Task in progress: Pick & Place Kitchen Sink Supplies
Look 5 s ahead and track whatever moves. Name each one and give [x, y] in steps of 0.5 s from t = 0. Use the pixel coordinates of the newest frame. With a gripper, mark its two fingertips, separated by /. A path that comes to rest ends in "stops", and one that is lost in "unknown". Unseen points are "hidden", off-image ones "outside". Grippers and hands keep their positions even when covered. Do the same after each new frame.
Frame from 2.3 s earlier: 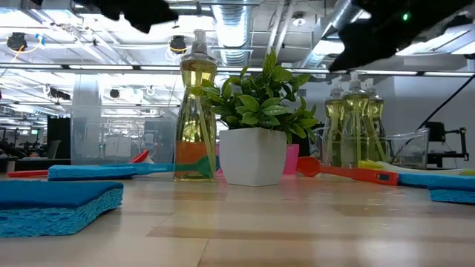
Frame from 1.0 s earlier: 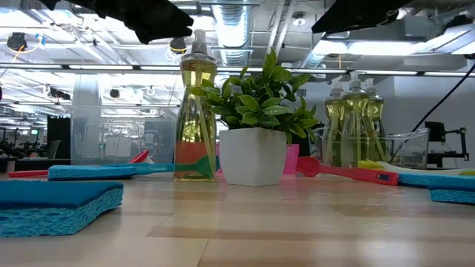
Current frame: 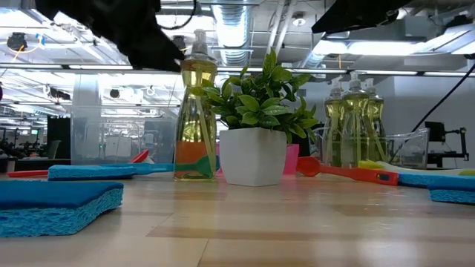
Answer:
yellow soap pump bottle: [197, 113] [208, 114] [208, 114] [210, 114] [213, 114] [218, 113] [220, 113] [220, 113] [220, 113] [219, 107] [210, 84]
left gripper: [185, 56]/[181, 71] [197, 75]/[191, 85] [198, 71]/[194, 81] [198, 79]/[194, 86] [206, 82]/[202, 88] [217, 84]/[208, 89] [226, 86]/[214, 92] [227, 84]/[215, 91] [227, 84]/[216, 90] [226, 79]/[216, 84] [217, 53]/[206, 59]

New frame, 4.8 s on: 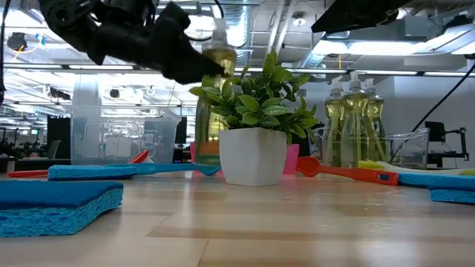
yellow soap pump bottle: [217, 99] [200, 61] [179, 26] [167, 10] [160, 4] [165, 0] [202, 3] [224, 17] [228, 22] [228, 23] [225, 21]
left gripper: [225, 71]/[214, 76] [204, 27]/[195, 34] [179, 4]/[171, 7] [166, 0]/[158, 0] outside outside [211, 0]/[199, 0] [224, 0]/[213, 2] [228, 0]/[217, 4] stops
right gripper: [312, 30]/[315, 32] [309, 27]/[320, 31] [299, 20]/[311, 29] [284, 6]/[296, 11] outside outside outside outside outside outside outside

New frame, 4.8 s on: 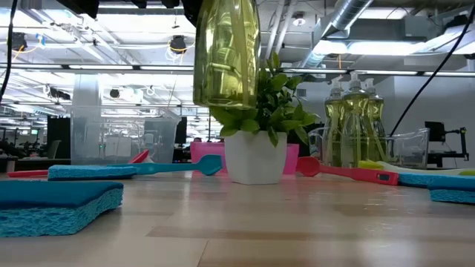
yellow soap pump bottle: [229, 24] [220, 17] [211, 9] [199, 7] [203, 8] [221, 12] [256, 12] [299, 6] [342, 1] [350, 5] [350, 11]

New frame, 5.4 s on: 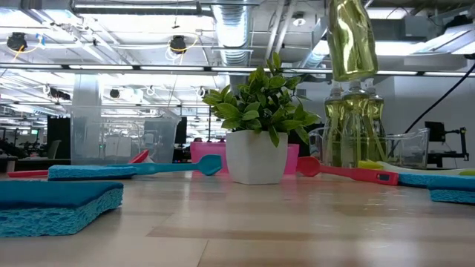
yellow soap pump bottle: [350, 16] [350, 48] [359, 72] [367, 78] [376, 76] [384, 73] [391, 72] [396, 72] [401, 73] [400, 77] [392, 87]
right gripper: outside outside [324, 7]/[342, 3] [329, 13]/[347, 9] [342, 16]/[359, 12] [356, 18]/[370, 15] [367, 21]/[381, 18] [376, 24]/[390, 22] [386, 28]/[400, 26] [390, 35]/[403, 34] [382, 47]/[395, 45]

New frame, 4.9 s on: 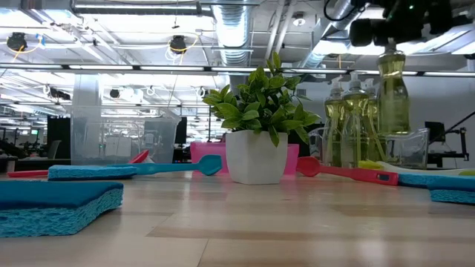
yellow soap pump bottle: [393, 86] [390, 92] [393, 93] [397, 94] [397, 99] [397, 102] [398, 105] [400, 109] [398, 112] [395, 120] [399, 125]
right gripper: [383, 45]/[396, 44] [379, 52]/[392, 50] [382, 55]/[395, 52] [387, 56]/[400, 54] [383, 61]/[396, 59] [379, 64]/[396, 61] [376, 66]/[398, 61] [380, 68]/[404, 63] [380, 67]/[404, 62] [383, 65]/[404, 61] [377, 66]/[398, 61]

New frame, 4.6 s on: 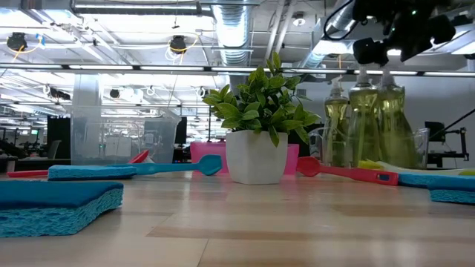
left gripper: outside outside outside outside outside outside outside outside [139, 1]/[132, 4] [132, 24]/[127, 28] [140, 53]/[136, 56]
right gripper: [384, 65]/[404, 60] [376, 67]/[396, 62] [373, 59]/[395, 55] [360, 43]/[379, 42] [351, 29]/[365, 29] [345, 11]/[357, 12] outside [269, 0]/[281, 1] [280, 0]/[291, 0] [286, 2]/[296, 4] [298, 0]/[309, 0]

